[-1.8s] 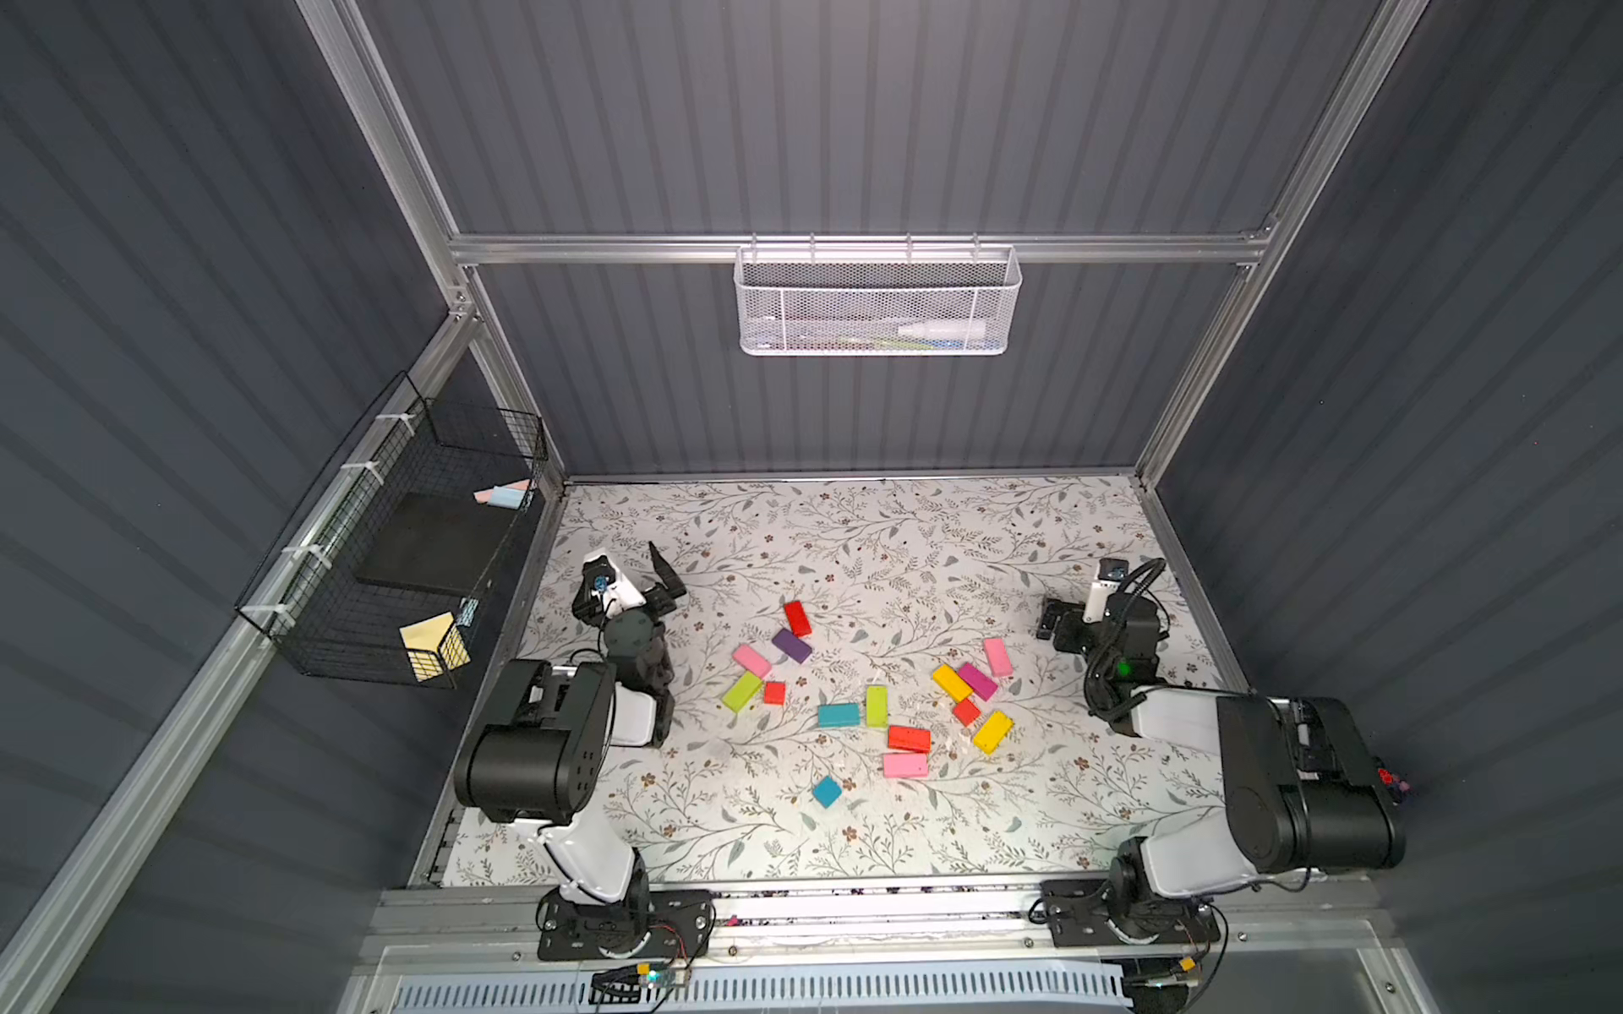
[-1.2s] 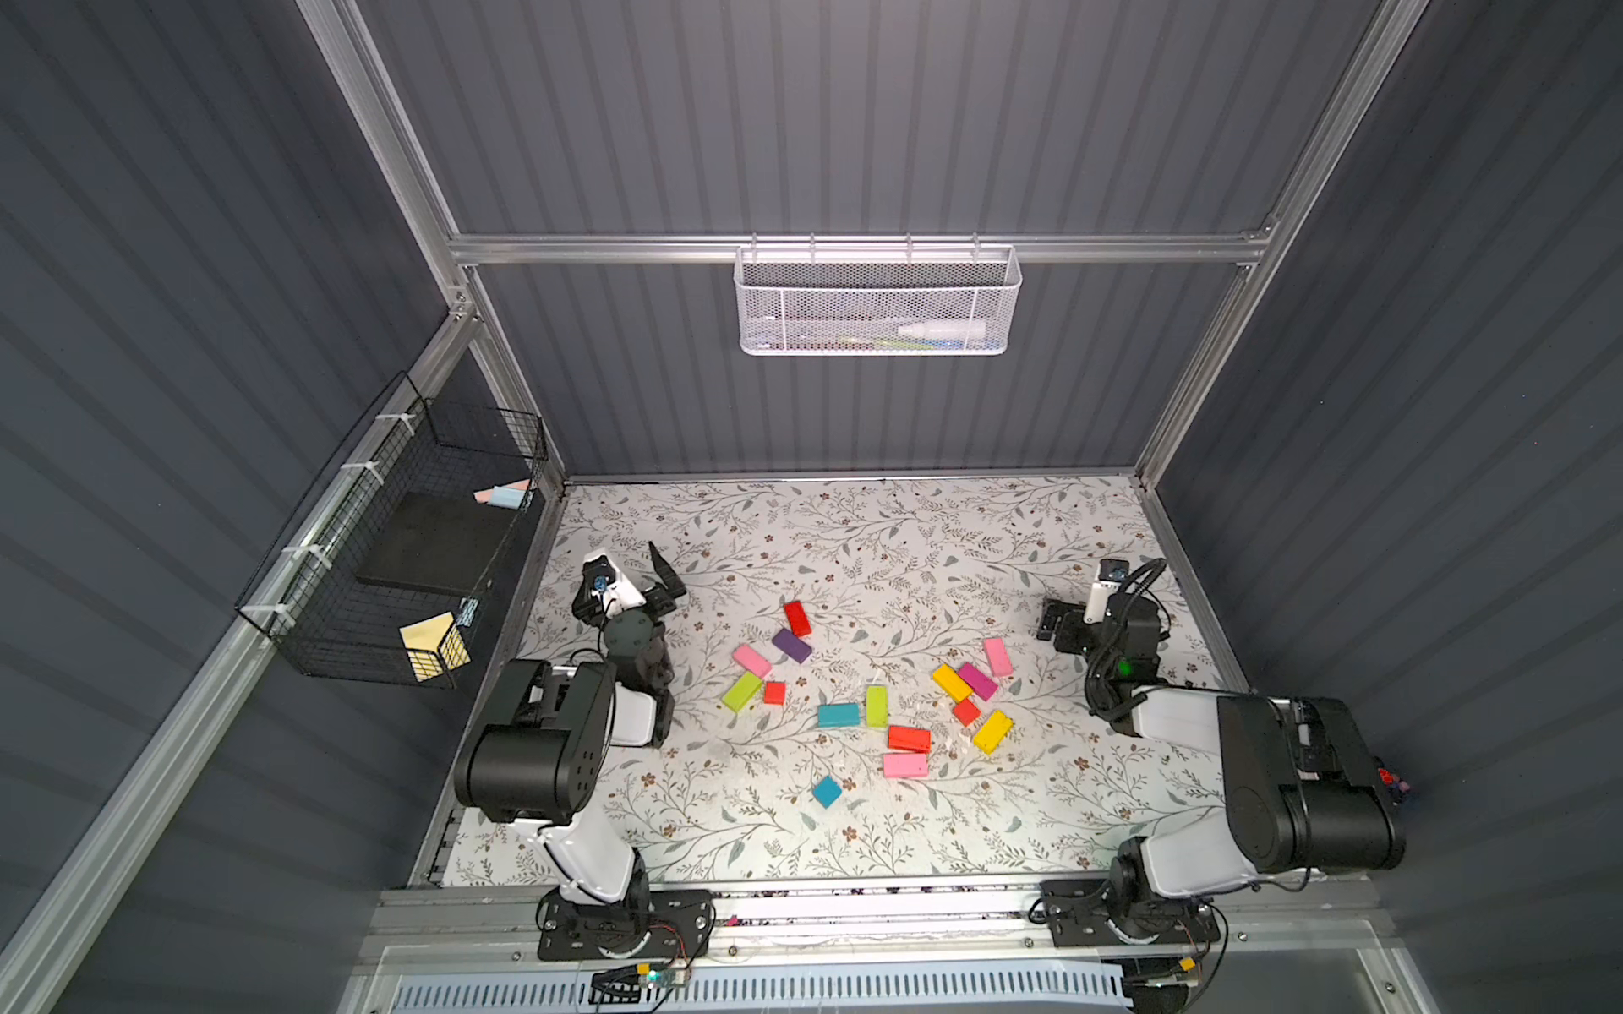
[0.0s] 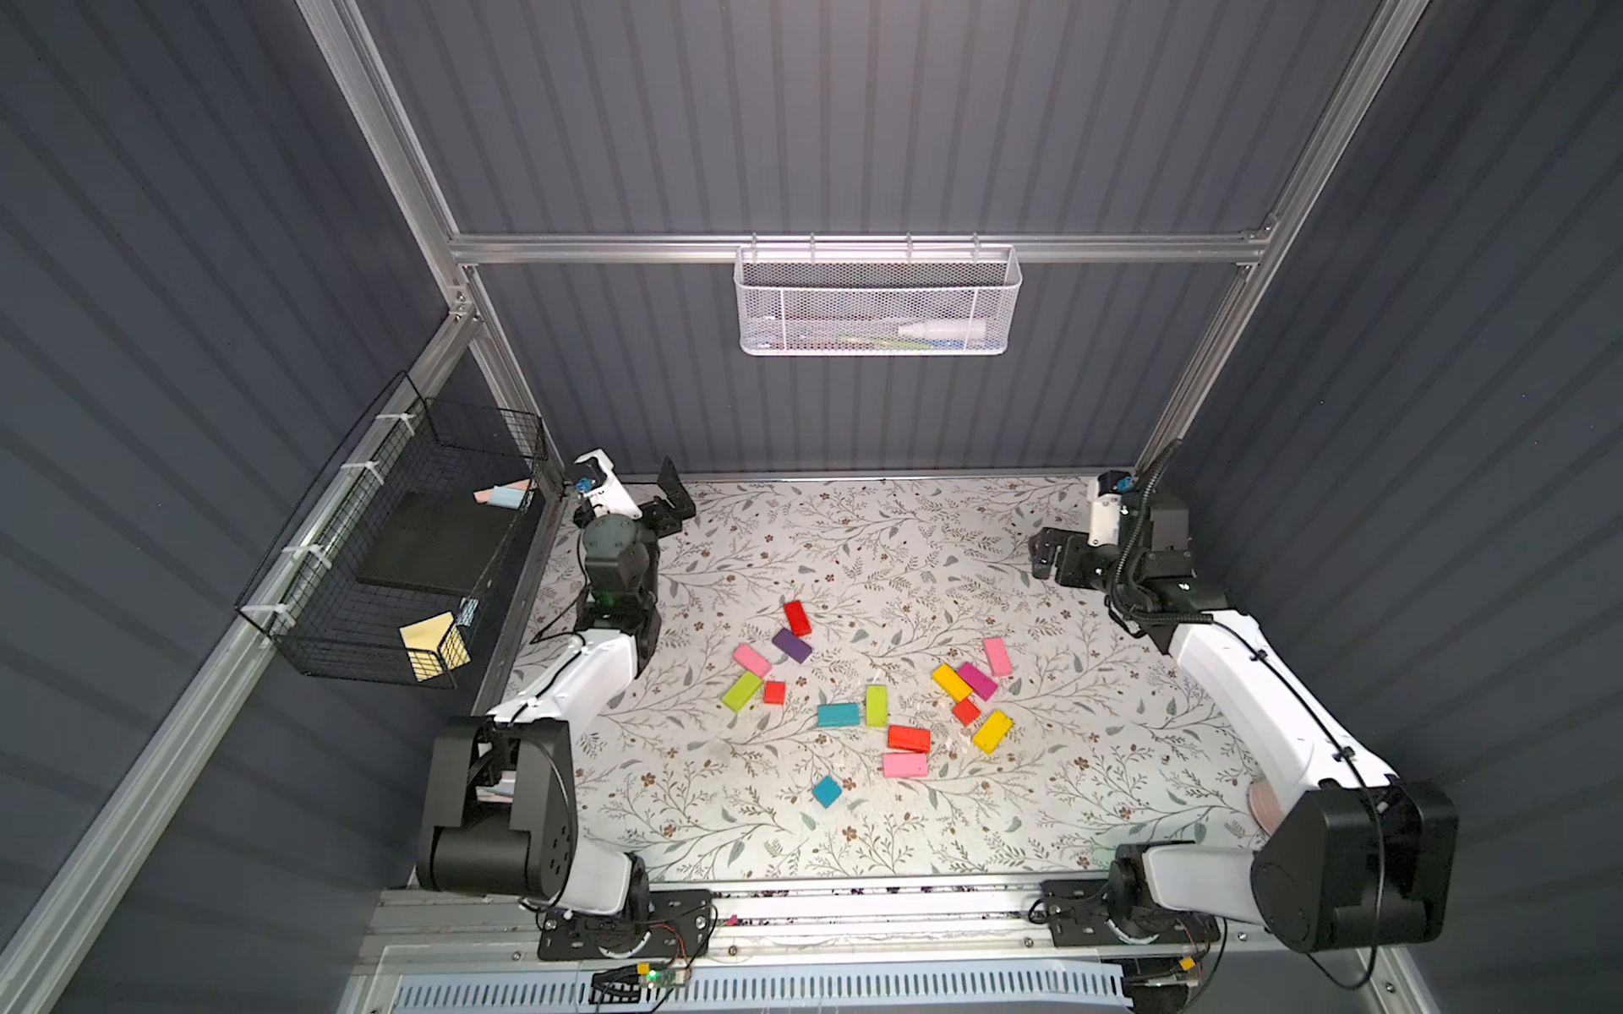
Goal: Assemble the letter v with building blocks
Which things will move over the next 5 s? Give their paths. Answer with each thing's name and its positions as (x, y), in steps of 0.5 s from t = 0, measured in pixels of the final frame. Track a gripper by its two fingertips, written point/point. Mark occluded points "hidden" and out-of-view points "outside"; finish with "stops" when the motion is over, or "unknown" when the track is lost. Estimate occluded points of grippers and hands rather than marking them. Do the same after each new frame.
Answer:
pink rectangular block: (751, 659) (751, 659) (751, 659) (751, 659) (751, 659) (751, 659) (752, 660) (754, 661) (742, 644) (713, 611) (713, 611)
robot's left gripper: (611, 483)/(671, 461) (689, 506)/(737, 484) (741, 565)/(768, 533) (740, 628)/(765, 592) (732, 612)/(757, 580) (742, 657)/(768, 629) (739, 664)/(765, 636) (738, 663)/(759, 645) (740, 640)/(753, 629) (700, 610)/(713, 599) (691, 610)/(724, 585)
robot's right gripper: (1030, 543)/(1091, 551) (933, 579)/(989, 573) (886, 597)/(939, 586) (881, 600)/(934, 590) (866, 611)/(917, 600) (857, 622)/(907, 610) (858, 627)/(909, 615) (863, 630)/(915, 617) (865, 632)/(917, 619) (861, 636)/(911, 623) (853, 641)/(903, 626)

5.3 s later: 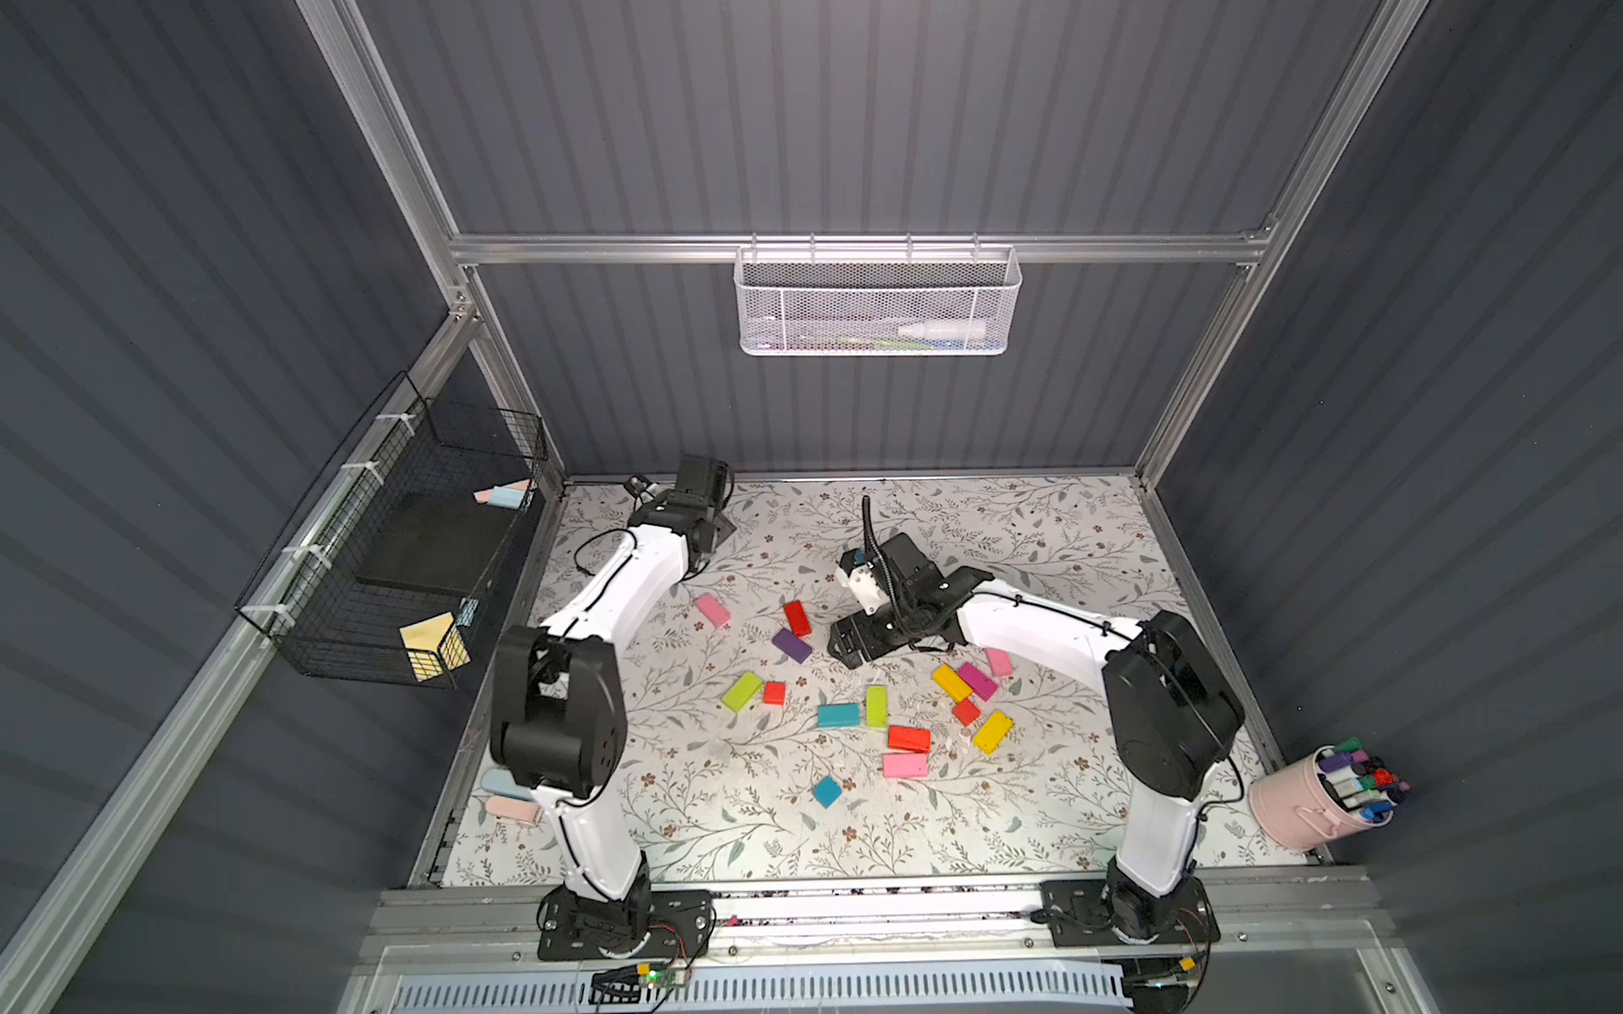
dark purple block: (791, 644) (791, 644) (791, 644) (791, 644) (766, 636) (747, 634) stops
robot's left gripper: (672, 559)/(708, 527) (673, 545)/(713, 518) (676, 510)/(719, 483) (674, 525)/(718, 497) (674, 529)/(718, 501) (670, 534)/(714, 505) (658, 534)/(703, 503) (649, 532)/(693, 500) (653, 541)/(696, 509) (700, 560)/(732, 521) (711, 578)/(735, 542)
robot's right gripper: (829, 651)/(872, 631) (783, 657)/(813, 634) (787, 660)/(810, 642) (792, 663)/(806, 651) (770, 654)/(782, 643) (746, 649)/(758, 638) (742, 648)/(754, 637) (741, 651)/(752, 641) (735, 655)/(758, 634) (784, 591)/(815, 571) (842, 592)/(873, 579)

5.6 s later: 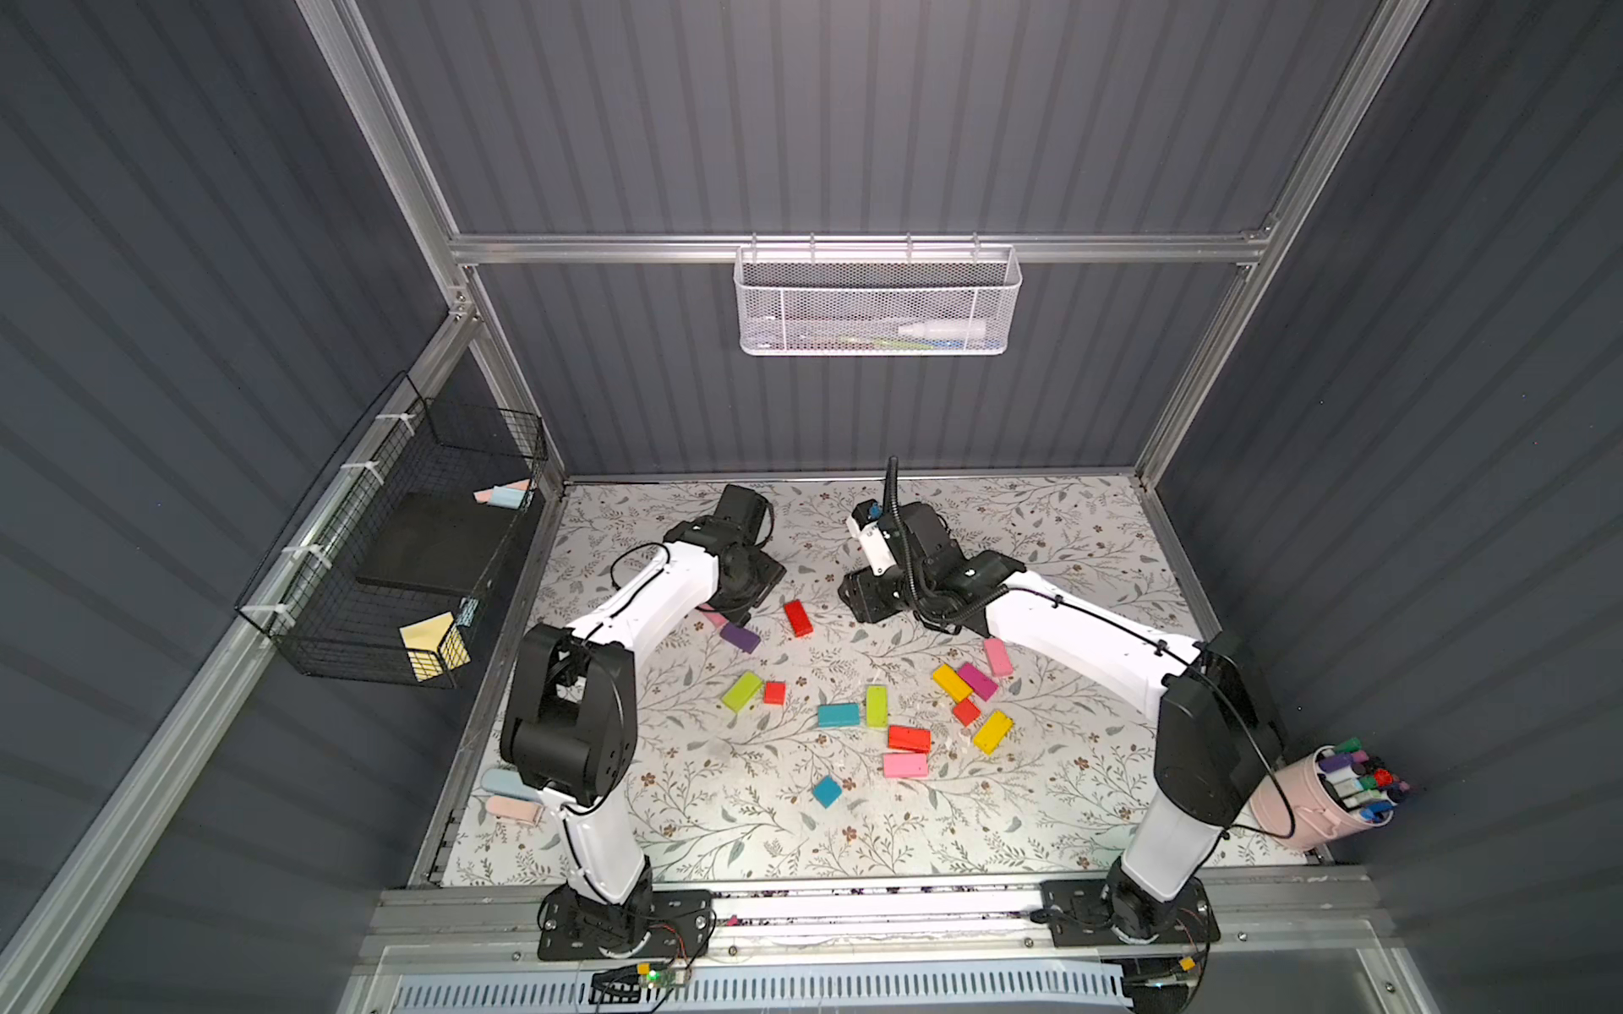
robot's left gripper: (748, 612)/(772, 581) (735, 641)/(760, 613) (736, 647)/(761, 622) (737, 647)/(759, 626) (740, 644)/(753, 632) (733, 643)/(747, 630) (724, 651)/(752, 627) (714, 600)/(754, 564) (691, 595)/(737, 552) stops
robot's right gripper: (839, 594)/(869, 581) (835, 611)/(864, 600) (835, 612)/(864, 600) (837, 613)/(867, 601) (838, 612)/(868, 601) (838, 612)/(868, 601) (838, 613)/(868, 601) (828, 630)/(858, 616) (795, 697)/(818, 671) (775, 704)/(791, 674) (771, 711)/(784, 683)

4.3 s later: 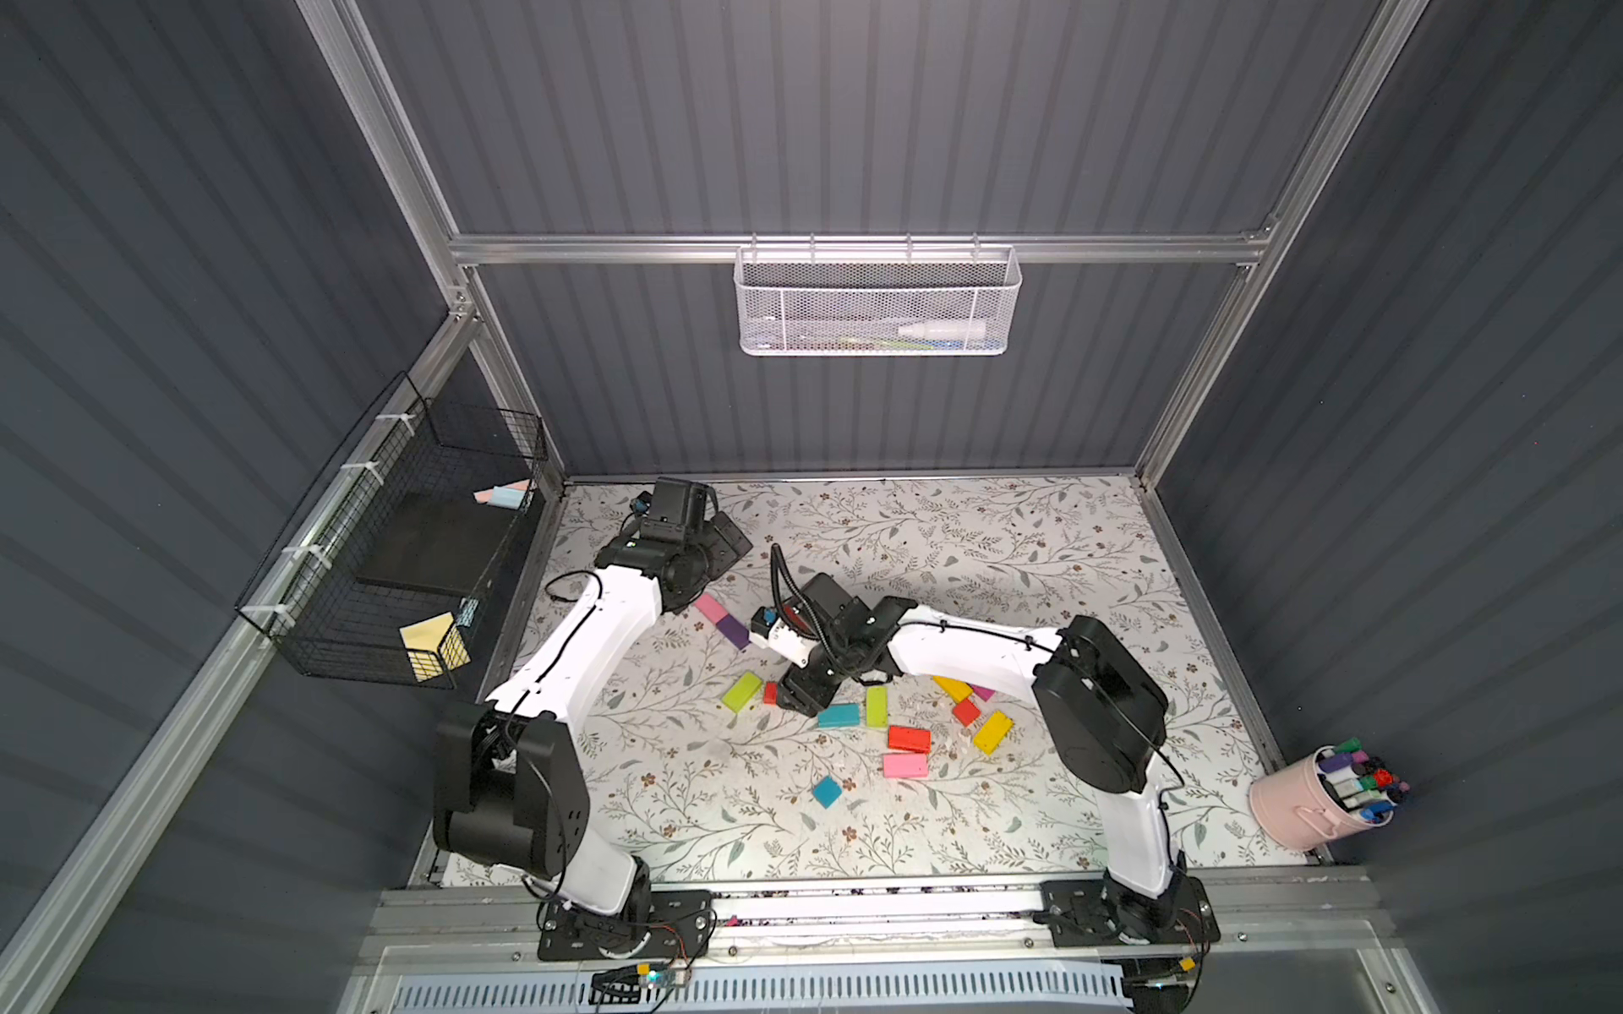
robot's right gripper: (779, 704)/(798, 674) (773, 704)/(787, 676) (769, 713)/(781, 687) (774, 698)/(781, 682) (770, 669)/(778, 654) (756, 663)/(763, 648) stops

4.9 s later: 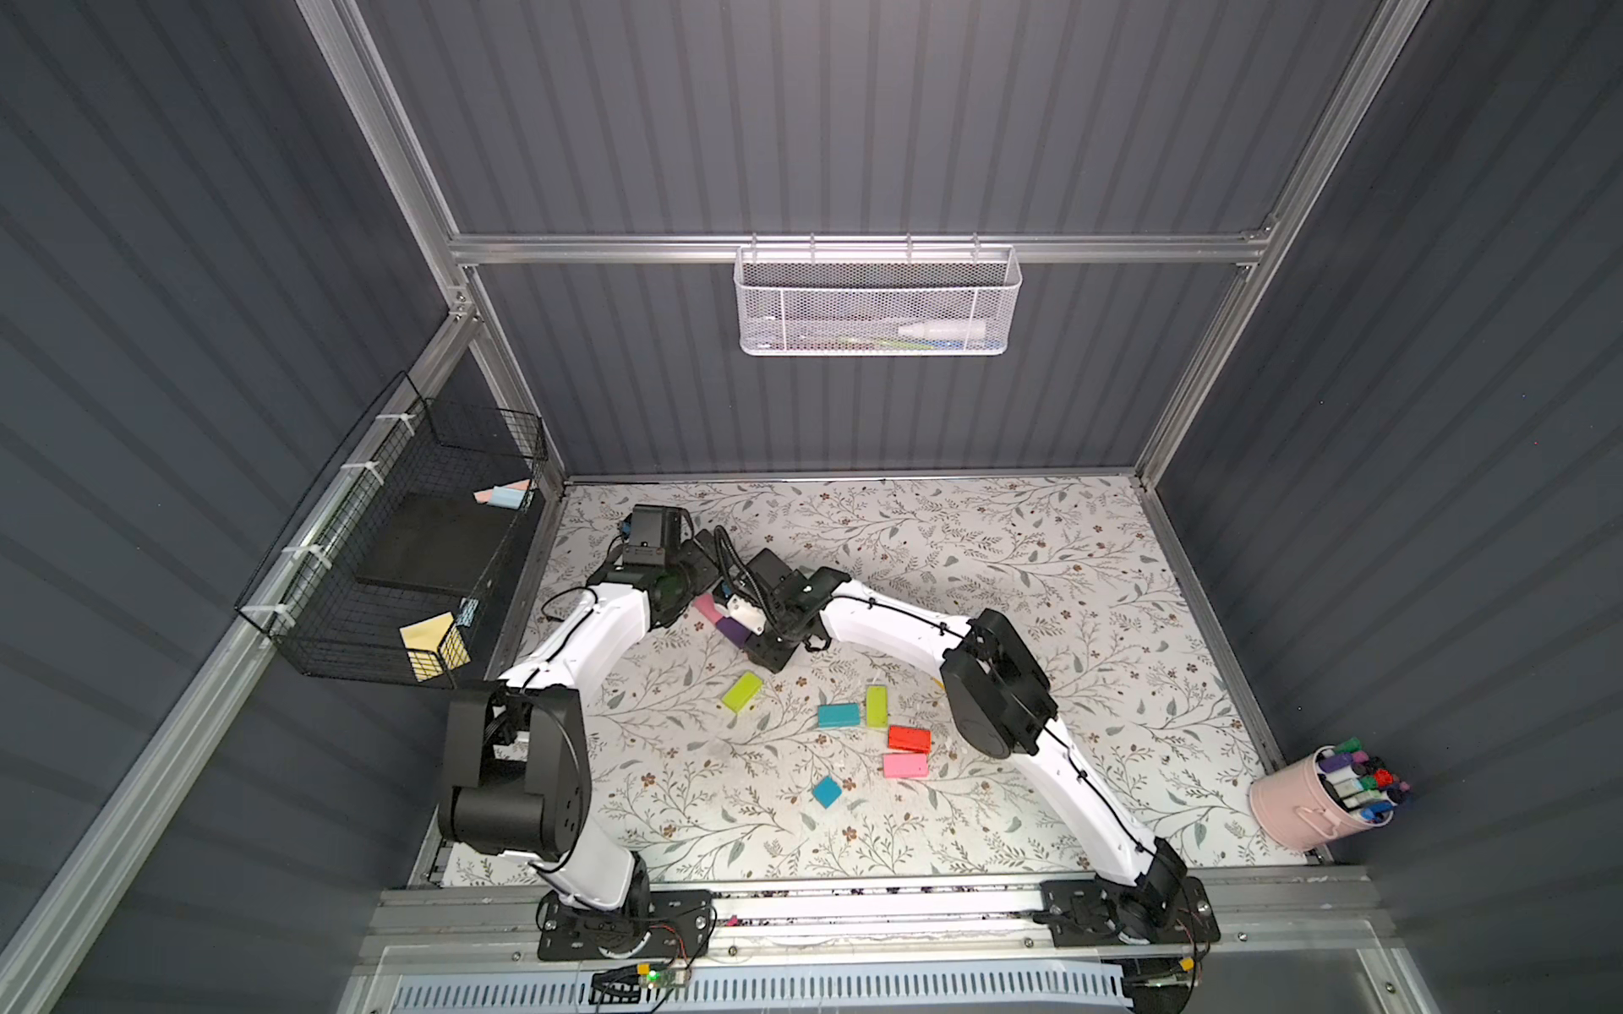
robot's left gripper: (685, 597)/(727, 555) (688, 598)/(732, 559) (686, 596)/(731, 560) (682, 602)/(727, 570) (685, 620)/(729, 590) (685, 613)/(728, 581) (685, 617)/(728, 585) (685, 612)/(727, 579) (680, 602)/(722, 568) stops
robot's right gripper: (752, 661)/(768, 641) (771, 654)/(795, 628) (820, 599)/(846, 581) (809, 630)/(832, 612) (789, 623)/(811, 608) (787, 626)/(811, 614) (786, 618)/(800, 615) (794, 608)/(813, 612) (799, 586)/(837, 578) (811, 606)/(833, 577) (817, 583)/(828, 572)

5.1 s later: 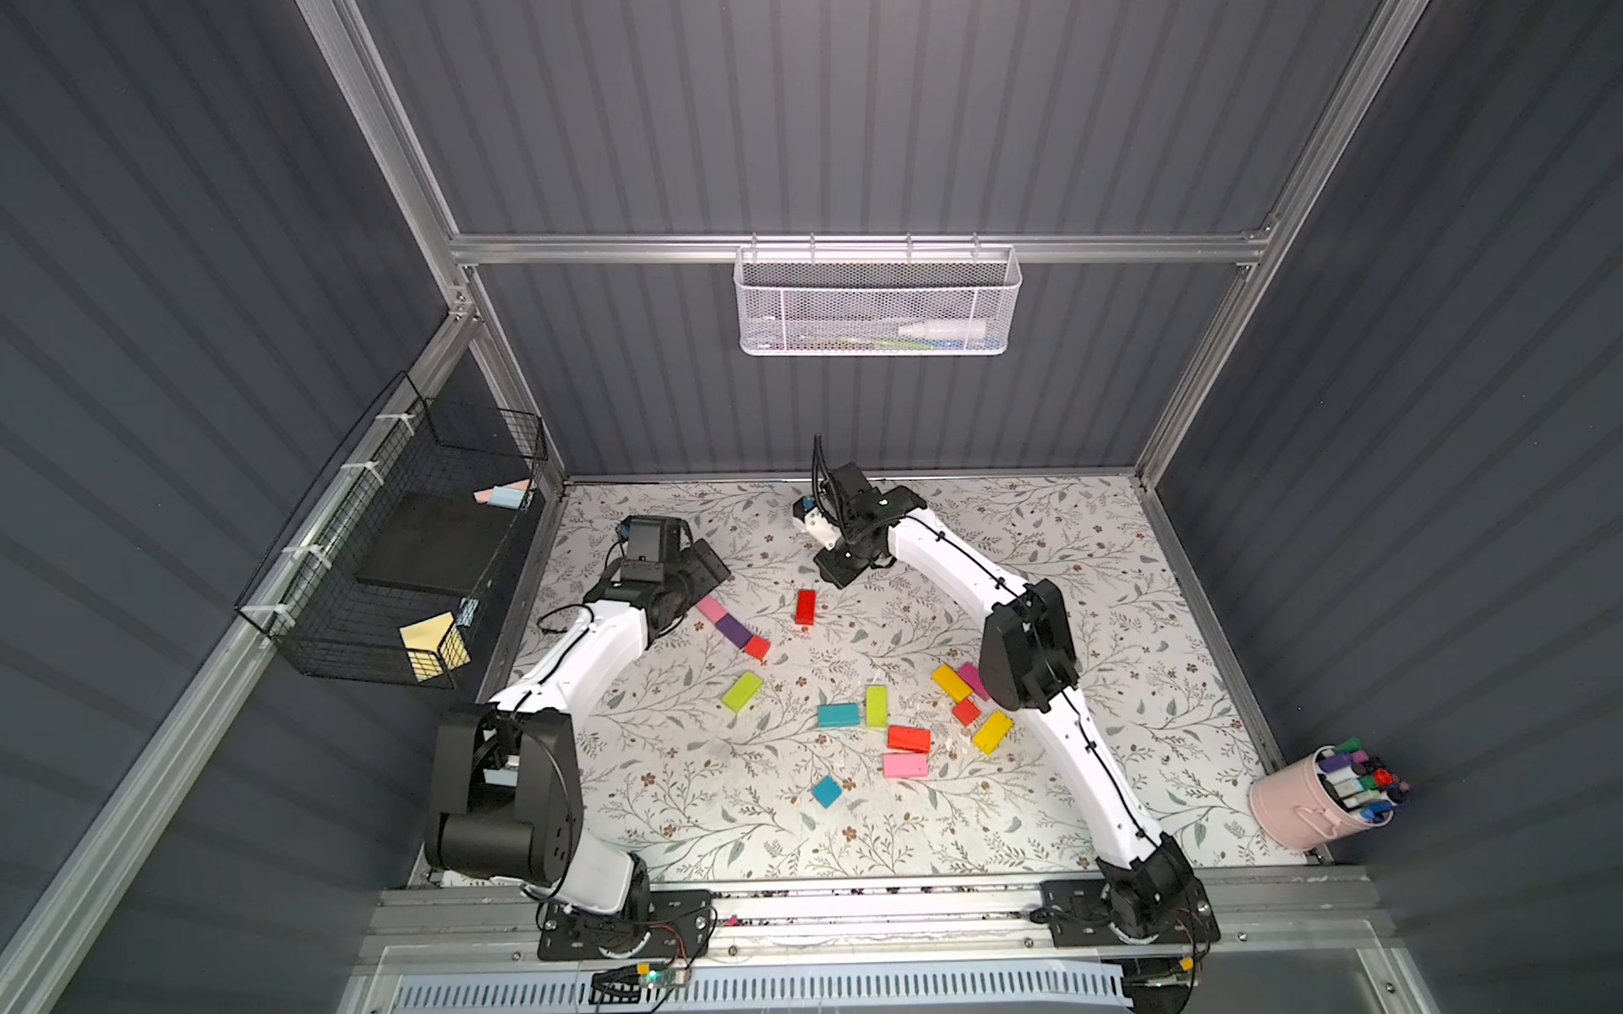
robot's left gripper: (677, 597)/(719, 562) (727, 561)/(734, 557) (759, 571)/(760, 571) (775, 580)/(776, 580) (779, 607)/(780, 607) (787, 604)/(788, 604) (787, 604)/(788, 603) (781, 607)/(782, 606) (784, 603)/(785, 603) (732, 541)/(734, 540) (730, 537)/(734, 535)
robot's right gripper: (820, 579)/(829, 571) (833, 594)/(835, 594) (823, 603)/(824, 603) (824, 610)/(825, 610) (813, 620)/(814, 620) (809, 616)/(810, 616) (807, 616)/(808, 616) (800, 619)/(801, 619) (807, 615)/(809, 615) (825, 554)/(826, 555) (805, 586)/(806, 587)

